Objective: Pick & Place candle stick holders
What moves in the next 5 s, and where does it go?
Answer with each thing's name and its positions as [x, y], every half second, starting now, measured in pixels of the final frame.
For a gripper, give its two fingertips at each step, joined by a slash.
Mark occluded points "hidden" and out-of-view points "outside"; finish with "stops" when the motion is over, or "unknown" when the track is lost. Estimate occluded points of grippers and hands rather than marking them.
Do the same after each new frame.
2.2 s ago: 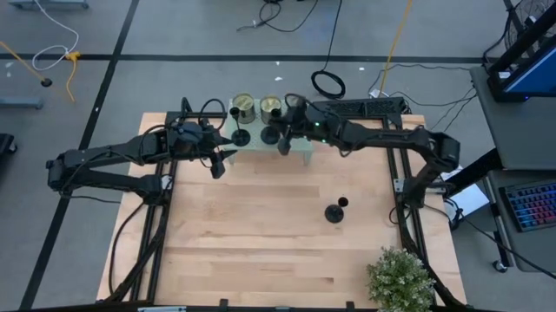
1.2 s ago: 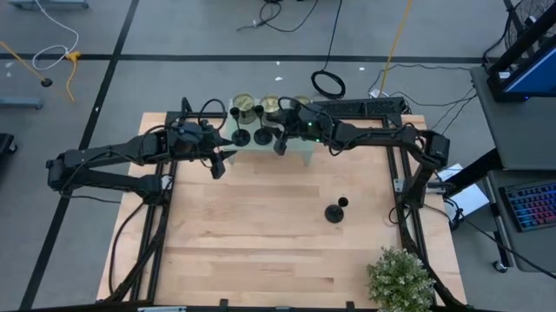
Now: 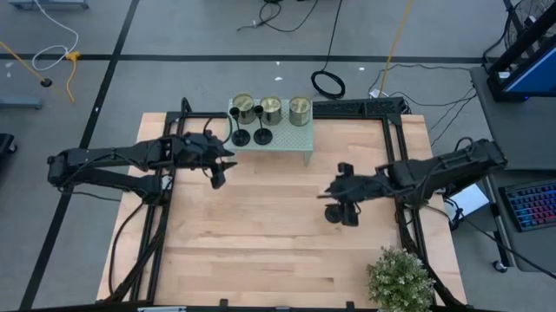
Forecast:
black candlestick holder: [336, 211] [336, 211] [336, 211] [334, 206] [308, 188] [299, 147] [296, 129] stops
robot's left gripper: [234, 154]/[237, 162] [235, 157]/[237, 166] [235, 157]/[237, 166] [235, 157]/[237, 166] [237, 156]/[239, 164] [237, 156]/[239, 164] [237, 155]/[239, 164] [237, 155]/[239, 164] [236, 154]/[239, 163] [237, 157]/[238, 158] [228, 154]/[228, 154]
robot's right gripper: [326, 204]/[326, 191] [331, 212]/[329, 198] [333, 216]/[331, 203] [332, 205]/[332, 204] [315, 179]/[315, 178] [292, 131]/[292, 130] [291, 123]/[292, 122] [290, 125]/[294, 119] [299, 132]/[304, 125] [300, 153]/[304, 146] [320, 154]/[321, 151]

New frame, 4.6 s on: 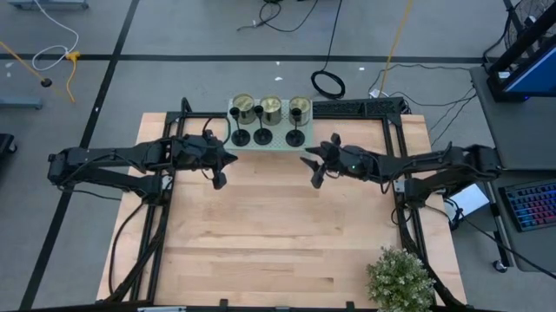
robot's left gripper: [237, 157]/[237, 157] [220, 152]/[220, 153] [204, 162]/[204, 162] [221, 176]/[221, 176] [219, 178]/[218, 179] stops
robot's right gripper: [300, 156]/[305, 148] [326, 156]/[327, 155] [348, 171]/[348, 171] [349, 177]/[349, 177] stops

